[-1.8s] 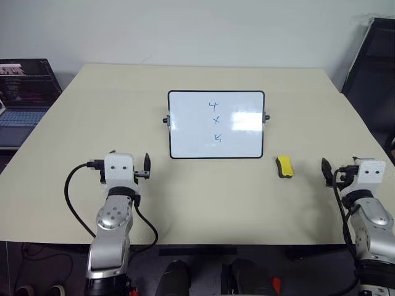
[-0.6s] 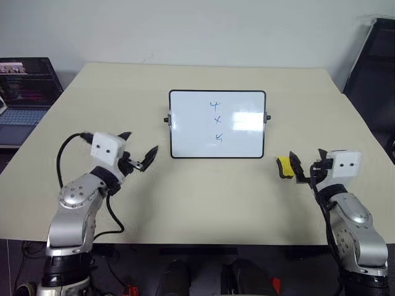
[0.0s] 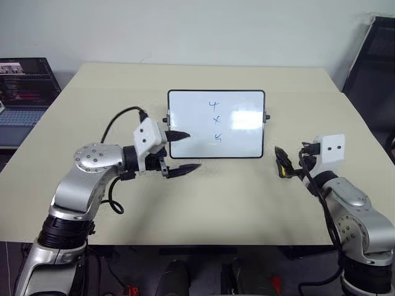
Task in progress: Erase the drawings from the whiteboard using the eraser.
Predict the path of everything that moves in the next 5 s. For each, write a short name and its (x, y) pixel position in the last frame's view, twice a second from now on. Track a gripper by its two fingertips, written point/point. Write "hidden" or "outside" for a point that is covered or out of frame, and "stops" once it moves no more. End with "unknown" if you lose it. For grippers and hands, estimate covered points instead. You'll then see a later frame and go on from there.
yellow and black eraser: (285, 166) (285, 166) (286, 166) (279, 153) (249, 121) (219, 102) (223, 104) (217, 109) (220, 109) (231, 107) (239, 118)
left gripper: (190, 136)/(201, 165) (197, 142)/(205, 170) (198, 140)/(206, 168) (183, 132)/(198, 156) (159, 119)/(183, 136) (160, 112)/(183, 128) (164, 113)/(188, 129) (166, 112)/(189, 129) (167, 112)/(188, 130) (164, 116)/(186, 134) (149, 117)/(173, 129)
right gripper: (275, 146)/(302, 142) (272, 160)/(298, 157) (276, 159)/(295, 157) (268, 147)/(284, 145) (237, 119)/(252, 115) (210, 103)/(222, 97) (215, 106)/(227, 99) (210, 112)/(221, 105) (212, 111)/(224, 104) (222, 107)/(235, 102) (226, 115)/(242, 113)

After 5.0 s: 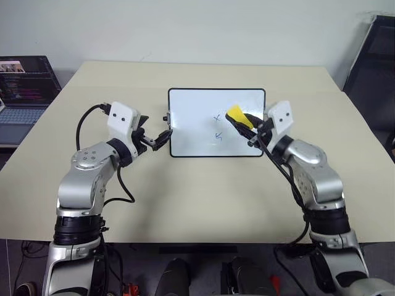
yellow and black eraser: (239, 118) (243, 125) (247, 133) (232, 122) (216, 115) (215, 121) (218, 121) (224, 126) (218, 120) (220, 118) (229, 114)
left gripper: (149, 117)/(173, 129) (150, 118)/(174, 131) (151, 120)/(175, 133) (155, 123)/(179, 138) (160, 128)/(183, 144) (161, 129)/(184, 145) (162, 129)/(185, 146) (163, 129)/(186, 146) (164, 129)/(187, 146) (164, 129)/(187, 146) (159, 133)/(183, 148)
right gripper: (226, 115)/(242, 113) (229, 122)/(246, 120) (233, 128)/(249, 127) (221, 121)/(235, 117) (209, 118)/(220, 111) (208, 124)/(219, 116) (210, 124)/(221, 116) (217, 130)/(227, 121) (210, 123)/(221, 115) (212, 121)/(223, 113) (219, 115)/(232, 109)

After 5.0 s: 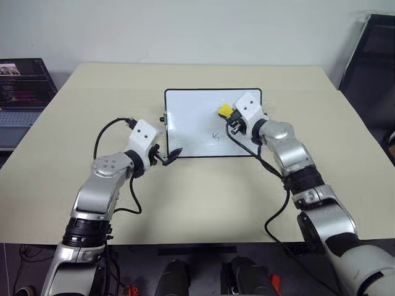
yellow and black eraser: (229, 114) (245, 147) (242, 154) (228, 139) (224, 131) (226, 131) (226, 134) (221, 142) (220, 139) (229, 134) (263, 138)
left gripper: (159, 133)/(183, 148) (155, 135)/(177, 148) (152, 135)/(173, 149) (163, 138)/(181, 155) (172, 140)/(189, 159) (175, 139)/(192, 159) (178, 139)/(194, 158) (177, 141)/(194, 160) (175, 144)/(192, 162) (179, 141)/(196, 161) (192, 137)/(208, 159)
right gripper: (219, 115)/(232, 109) (232, 146)/(247, 142) (228, 153)/(244, 148) (218, 140)/(231, 133) (216, 134)/(227, 126) (218, 134)/(229, 126) (219, 138)/(229, 129) (214, 146)/(224, 137) (213, 143)/(223, 134) (220, 137)/(232, 129) (251, 135)/(267, 132)

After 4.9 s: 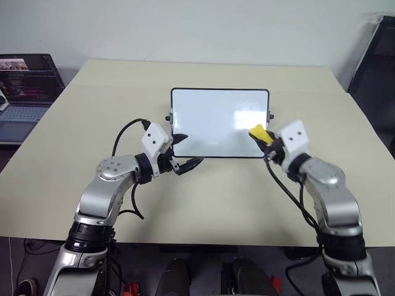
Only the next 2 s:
yellow and black eraser: (262, 136) (270, 146) (278, 156) (285, 165) (285, 165)
left gripper: (188, 136)/(205, 157) (206, 140)/(219, 165) (224, 145)/(234, 173) (238, 148)/(244, 178) (171, 141)/(193, 155)
right gripper: (249, 133)/(265, 130) (258, 141)/(276, 139) (267, 149)/(288, 148) (273, 150)/(297, 152) (271, 151)/(299, 148)

